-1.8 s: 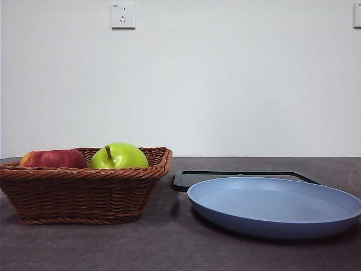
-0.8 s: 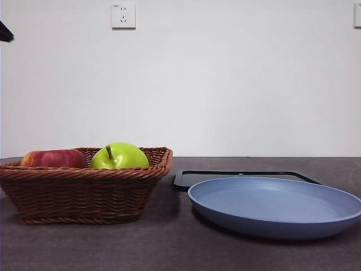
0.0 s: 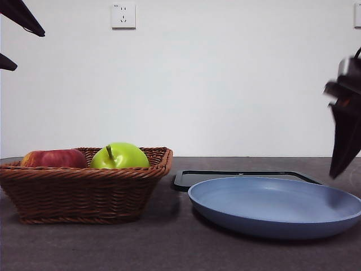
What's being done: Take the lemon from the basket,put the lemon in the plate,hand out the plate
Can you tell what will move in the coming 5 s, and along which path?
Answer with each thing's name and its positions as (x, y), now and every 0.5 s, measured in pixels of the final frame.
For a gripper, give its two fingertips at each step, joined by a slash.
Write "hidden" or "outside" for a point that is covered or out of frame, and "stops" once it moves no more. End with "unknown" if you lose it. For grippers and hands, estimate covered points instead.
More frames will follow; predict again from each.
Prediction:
blue plate: (275, 208) (280, 187) (285, 166) (289, 141) (289, 141) (289, 141) (292, 147) (291, 148) (266, 146) (239, 149) (233, 173)
yellow lemon: hidden hidden hidden hidden hidden (171, 69) (260, 106) (276, 126) (253, 129) (230, 137) (228, 162)
left gripper: (45, 35)/(17, 67) (53, 36)/(23, 67) (64, 39)/(31, 68) (116, 118)/(82, 127) (130, 151)/(100, 151) (196, 71)/(162, 82) (292, 113)/(246, 119) (312, 134)/(258, 137) (235, 67)/(189, 76) (151, 0)/(114, 12) (122, 0)/(89, 4)
right gripper: (332, 178)/(360, 183) (345, 169)/(360, 174) (357, 158)/(360, 164) (360, 132)/(360, 138) (360, 132)/(360, 138) (360, 132)/(360, 139) (360, 137)/(360, 143) (360, 137)/(360, 144) (326, 137)/(328, 142) (289, 144)/(293, 147) (279, 164)/(288, 168)

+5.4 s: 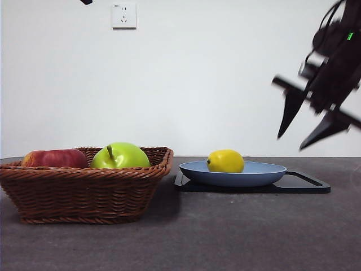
left gripper: (122, 0)/(90, 4) (96, 29)/(92, 31) (6, 21)/(4, 24) outside outside outside outside outside outside outside outside
right gripper: (278, 138)/(300, 150) (317, 83)/(321, 84) (343, 53)/(345, 56) (344, 52)/(346, 56) (344, 52)/(346, 56) (344, 52)/(346, 56) (344, 52)/(346, 56) (344, 52)/(346, 56) (345, 52)/(348, 56) (353, 50)/(355, 55) outside

